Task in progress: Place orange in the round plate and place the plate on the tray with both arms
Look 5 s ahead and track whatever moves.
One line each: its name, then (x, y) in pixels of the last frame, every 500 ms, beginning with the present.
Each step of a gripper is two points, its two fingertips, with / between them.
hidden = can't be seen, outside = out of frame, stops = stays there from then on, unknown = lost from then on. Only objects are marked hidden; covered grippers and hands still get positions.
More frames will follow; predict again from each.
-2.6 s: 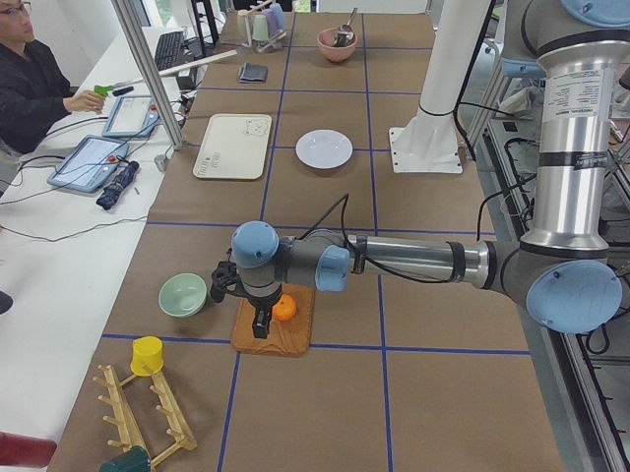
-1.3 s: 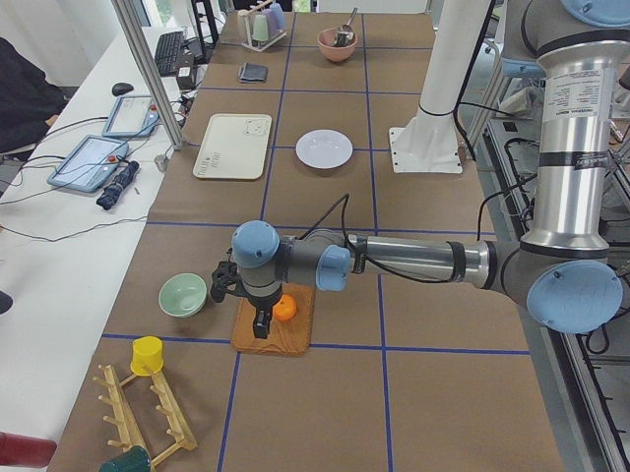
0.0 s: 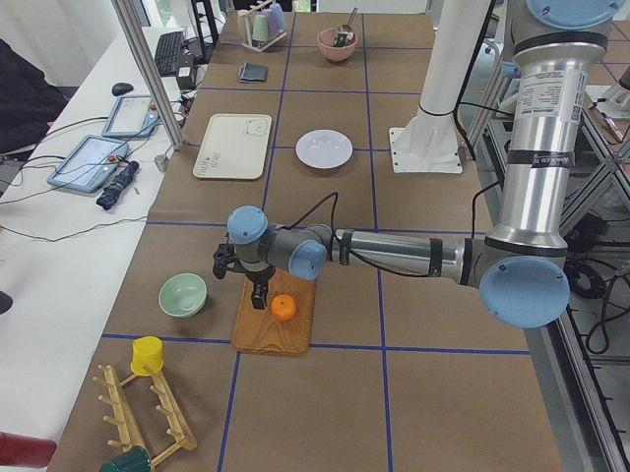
orange: (283, 308) (283, 308) (283, 303) (281, 298) (277, 270) (269, 190) (301, 146) (310, 146) (318, 146) (323, 147) hidden
robot's left gripper: (263, 304)/(269, 275) (272, 315)/(277, 287) (278, 319)/(283, 292) (282, 319)/(287, 293) (272, 289)/(276, 269) (268, 197)/(269, 181) (303, 155)/(300, 141) (318, 147)/(315, 135) (322, 154)/(319, 142) (323, 152)/(321, 136) (295, 161)/(294, 143)
robot's right gripper: (315, 12)/(314, 4) (315, 13)/(315, 5) (315, 13)/(315, 5) (315, 13)/(315, 5) (308, 20)/(309, 13) (300, 35)/(301, 28) (291, 45)/(293, 39) (287, 58)/(291, 55) (289, 68)/(293, 66) (292, 74)/(296, 73) (302, 94)/(304, 93)

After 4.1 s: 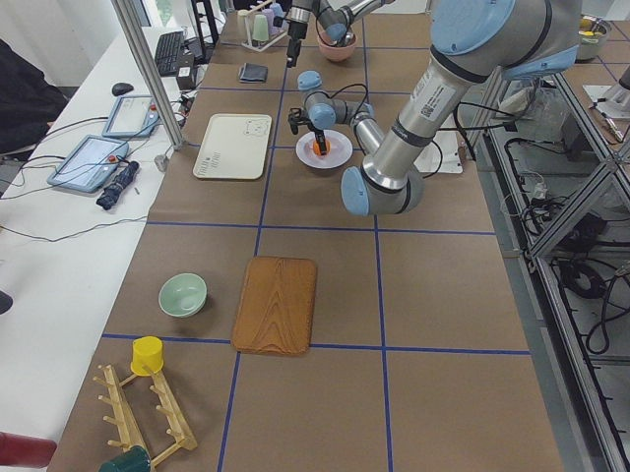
orange: (321, 147) (324, 147) hidden hidden hidden (324, 147) (324, 147) (323, 148) (323, 148) (308, 146) (293, 144)
round white plate: (324, 148) (324, 148) (324, 148) (324, 148) (324, 148) (324, 148) (324, 149) (323, 150) (323, 151) (311, 146) (299, 140)
robot's left gripper: (323, 155)/(321, 142) (320, 154)/(318, 136) (282, 165)/(281, 146) (250, 186)/(249, 166) (242, 195)/(241, 175) (240, 203)/(240, 183) (237, 218)/(238, 197) (234, 243)/(238, 221) (229, 256)/(235, 233) (225, 264)/(232, 241) (227, 278)/(235, 254)
robot's right gripper: (289, 69)/(293, 68) (294, 77)/(298, 76) (306, 101)/(309, 102) (314, 115)/(318, 118) (318, 124)/(323, 127) (325, 131)/(330, 134) (326, 134)/(330, 137) (323, 136)/(328, 139) (323, 138)/(327, 140) (323, 141)/(323, 141) (315, 135)/(315, 136)

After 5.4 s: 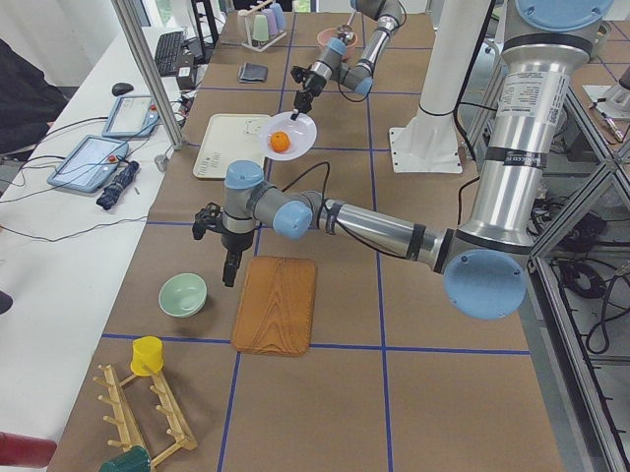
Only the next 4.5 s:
orange: (280, 142) (260, 141) (241, 141) (225, 140) stops
round white plate: (288, 136) (268, 135) (248, 135) (232, 135) stops
robot's left gripper: (229, 285)/(237, 261) (231, 289)/(238, 265) (231, 290)/(238, 265) (231, 291)/(238, 267) (234, 294)/(241, 269) (240, 296)/(249, 269) (255, 304)/(262, 276) (285, 320)/(289, 288) (297, 348)/(301, 313) (286, 353)/(291, 317)
robot's right gripper: (292, 121)/(292, 122) (258, 115)/(259, 115) (243, 117)/(244, 118) (239, 117)/(244, 119) (245, 98)/(254, 94) (264, 57)/(267, 48) (294, 23)/(293, 12) (310, 10)/(309, 1) stops

